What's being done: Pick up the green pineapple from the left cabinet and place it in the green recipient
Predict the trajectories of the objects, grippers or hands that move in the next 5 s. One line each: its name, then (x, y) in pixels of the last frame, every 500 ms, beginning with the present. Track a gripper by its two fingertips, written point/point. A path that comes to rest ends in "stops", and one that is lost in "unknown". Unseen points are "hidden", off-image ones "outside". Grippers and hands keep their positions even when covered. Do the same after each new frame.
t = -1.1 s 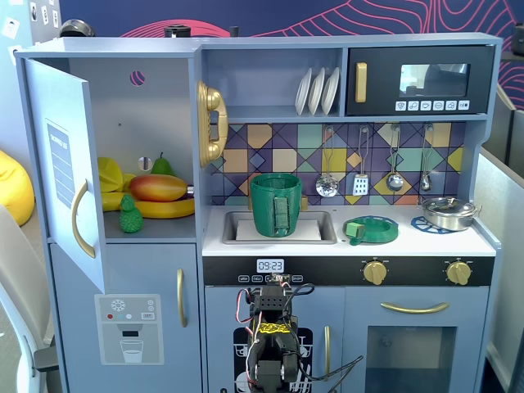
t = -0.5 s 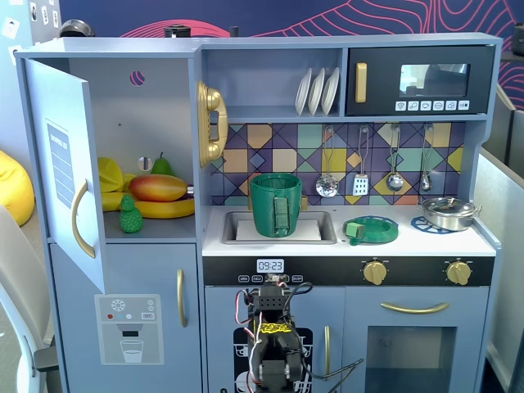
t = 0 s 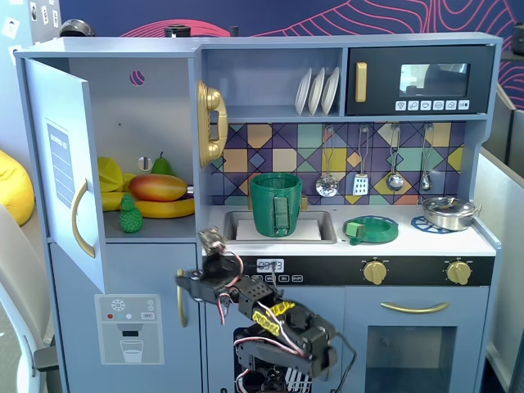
green toy pineapple: (130, 214) (130, 214) (130, 214) (130, 214) (130, 214) (129, 213) (138, 208) (165, 215) (208, 189) hidden hidden
gripper: (184, 267)/(184, 267) (157, 229)/(140, 237) (158, 213)/(122, 224) (150, 213)/(116, 224) (145, 206)/(112, 216) (139, 205)/(110, 213) (138, 200)/(131, 203) (164, 206)/(158, 211) (226, 174)/(220, 177) (264, 139)/(258, 140) (281, 147)/(275, 148)

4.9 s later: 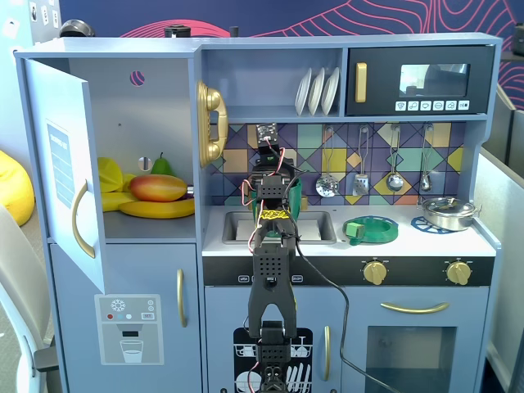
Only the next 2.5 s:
gripper: (279, 147)/(273, 149) (287, 150)/(256, 150) (277, 183)/(244, 184) (280, 301)/(250, 299) (280, 359)/(272, 358) (280, 358)/(274, 358)

